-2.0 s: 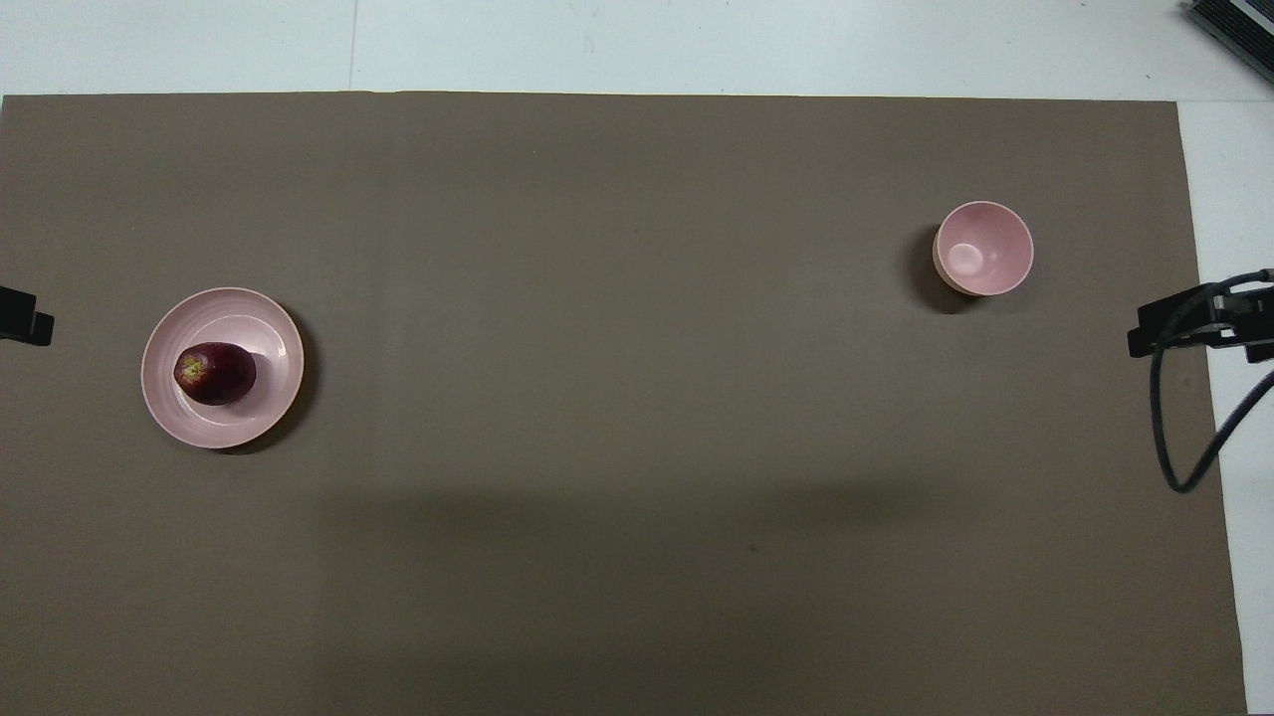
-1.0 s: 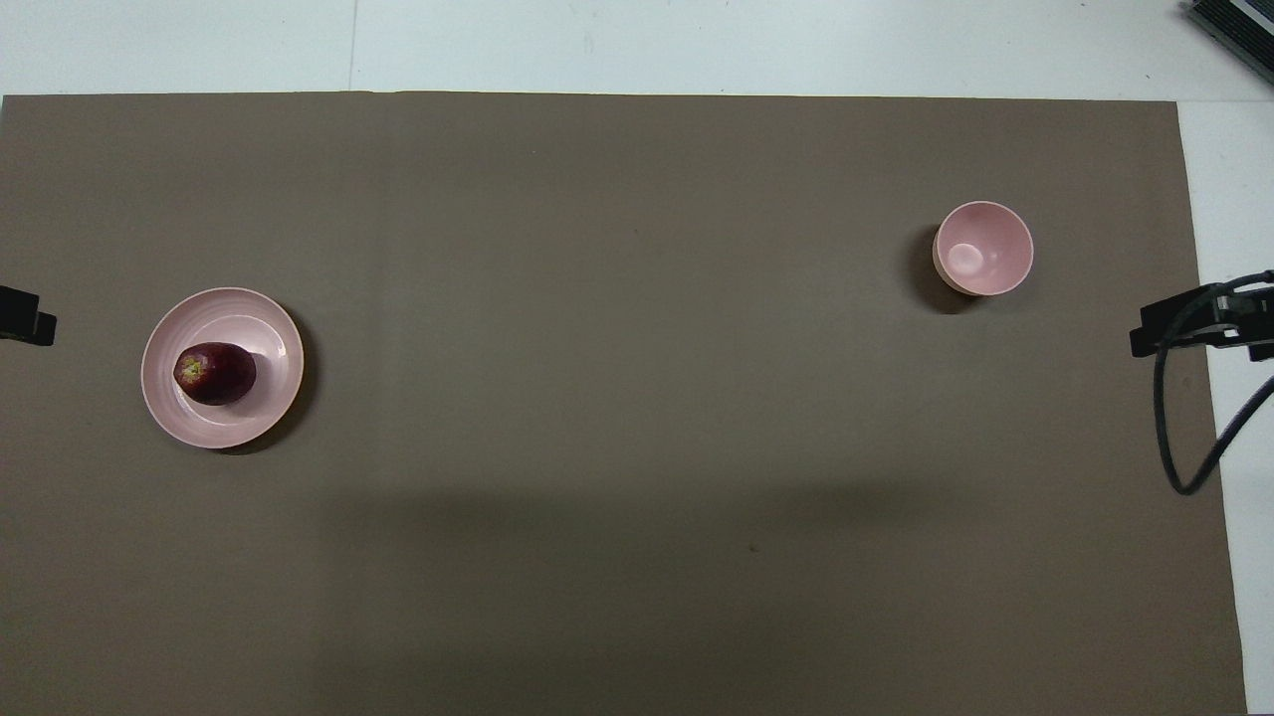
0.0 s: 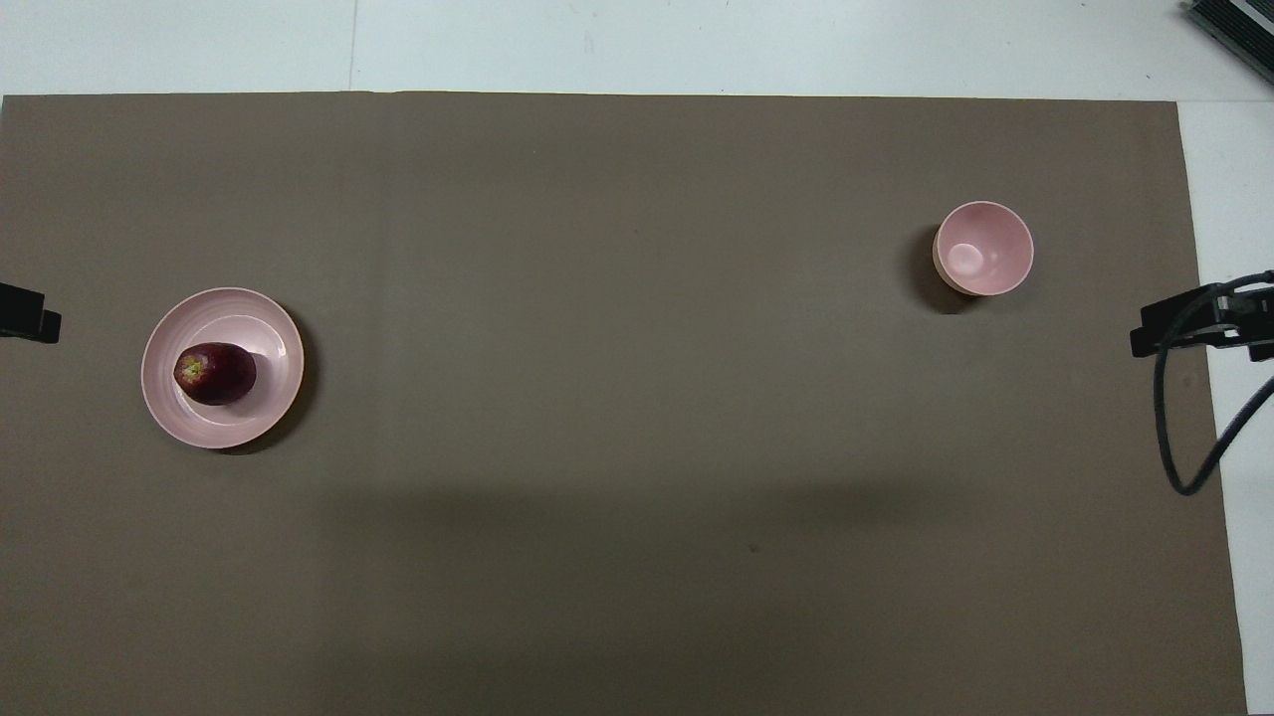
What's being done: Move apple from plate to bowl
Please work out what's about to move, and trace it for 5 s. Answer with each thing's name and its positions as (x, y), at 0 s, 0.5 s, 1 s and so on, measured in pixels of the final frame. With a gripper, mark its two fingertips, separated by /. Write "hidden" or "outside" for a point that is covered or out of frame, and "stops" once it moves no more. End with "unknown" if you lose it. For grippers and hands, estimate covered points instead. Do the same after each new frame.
dark red apple: (215, 372) (215, 372) (215, 372) (215, 372) (215, 372) (213, 370) (206, 361) (213, 345) (278, 317) (390, 315) (480, 327)
robot's left gripper: (43, 327)/outside (79, 320)/outside (107, 330)/(6, 319) (189, 348)/(107, 341) (225, 359)/(149, 354) (241, 357)/(173, 354) (237, 356)/(182, 353) (221, 326)/(163, 321) (300, 290)/(246, 297) (415, 282)/(365, 300) (497, 289)/(452, 313)
robot's right gripper: (1251, 348)/(1140, 344) (1255, 349)/(1144, 344) (1253, 340)/(1142, 336) (1251, 340)/(1140, 336) (1250, 340)/(1140, 336) (1250, 340)/(1140, 336) (1248, 340)/(1138, 336) (1233, 340)/(1123, 339) (1143, 367)/(1040, 370) (1034, 409)/(948, 383) (880, 440)/(812, 382)

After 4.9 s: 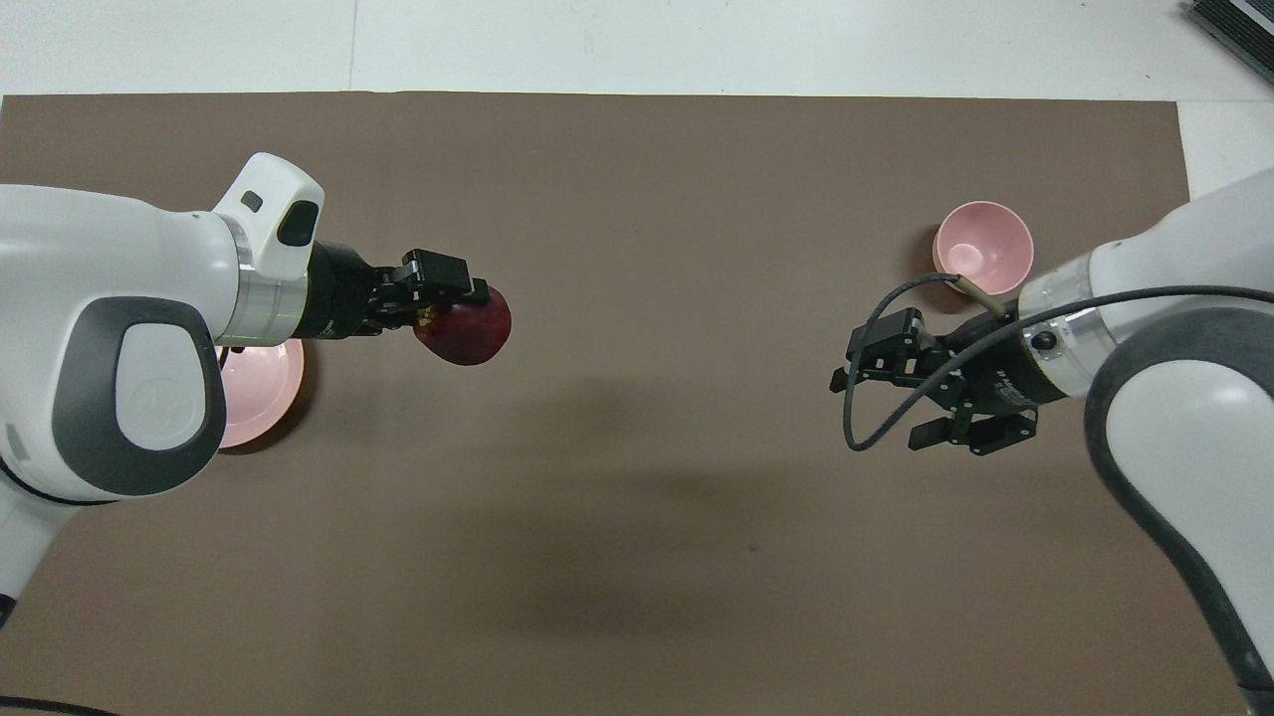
dark red apple: (462, 322) (535, 340) (605, 395) (621, 378) (648, 382) (654, 381) (653, 380) (655, 380) (683, 381) (796, 372) (897, 359)
robot's left gripper: (480, 289)/(433, 311) (558, 304)/(511, 327) (626, 361)/(576, 379) (639, 344)/(592, 367) (666, 348)/(619, 373) (669, 346)/(622, 371) (669, 346)/(623, 371) (672, 342)/(616, 376) (627, 335)/(565, 368) (471, 367)/(395, 372) (341, 333)/(249, 331)
robot's right gripper: (913, 436)/(840, 384) (792, 441)/(733, 372) (741, 436)/(697, 355) (700, 429)/(671, 343) (682, 424)/(661, 336) (667, 418)/(650, 343) (667, 418)/(650, 344) (666, 418)/(649, 344) (697, 411)/(672, 342) (821, 389)/(779, 331) (921, 358)/(871, 318)

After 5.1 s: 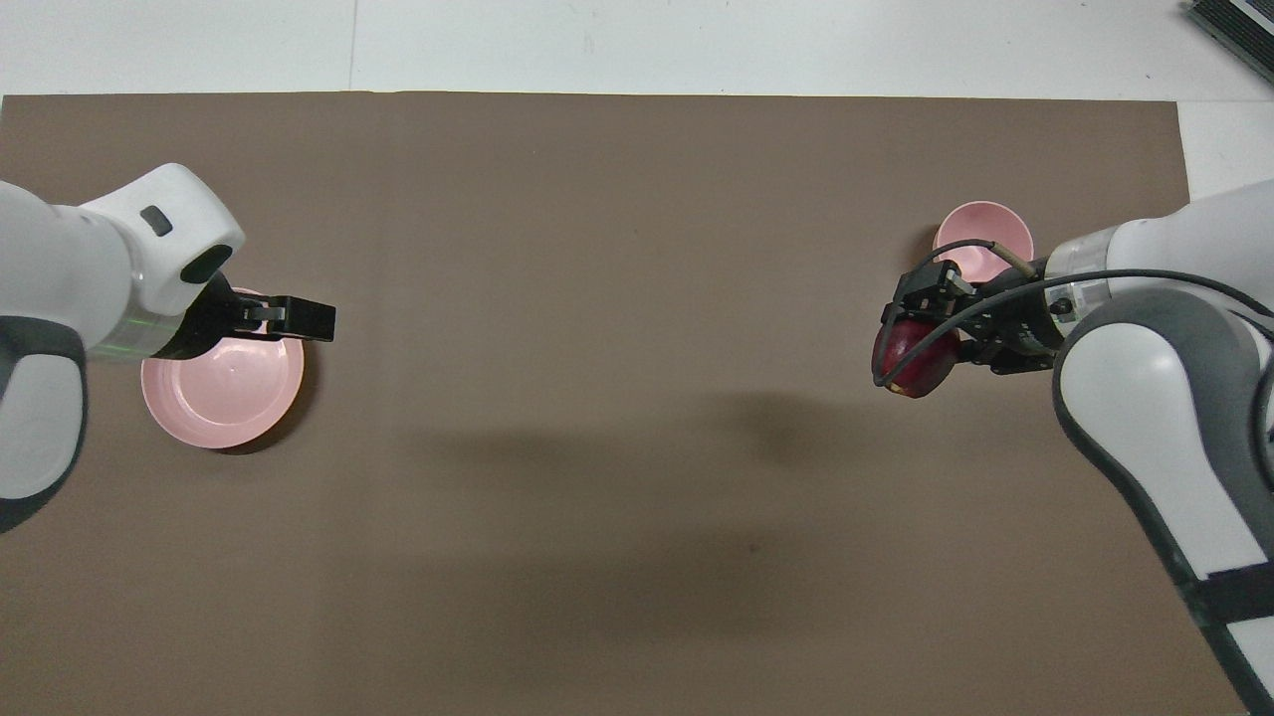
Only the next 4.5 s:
dark red apple: (916, 356) (985, 312) (1013, 281) (1002, 263) (990, 258) (982, 257) stops
robot's left gripper: (323, 326)/(229, 324) (225, 318)/(114, 311) (162, 327)/(44, 320) (134, 330)/(16, 320) (132, 328)/(12, 318) (124, 325)/(3, 316) stops
robot's right gripper: (939, 352)/(887, 316) (1006, 296)/(948, 284) (1038, 255)/(979, 259) (1028, 232)/(970, 240) (1019, 230)/(963, 238) (1023, 225)/(954, 236) (1047, 219)/(974, 233) (1122, 246)/(1037, 257) (1195, 310)/(1096, 309) (1236, 359)/(1127, 354)

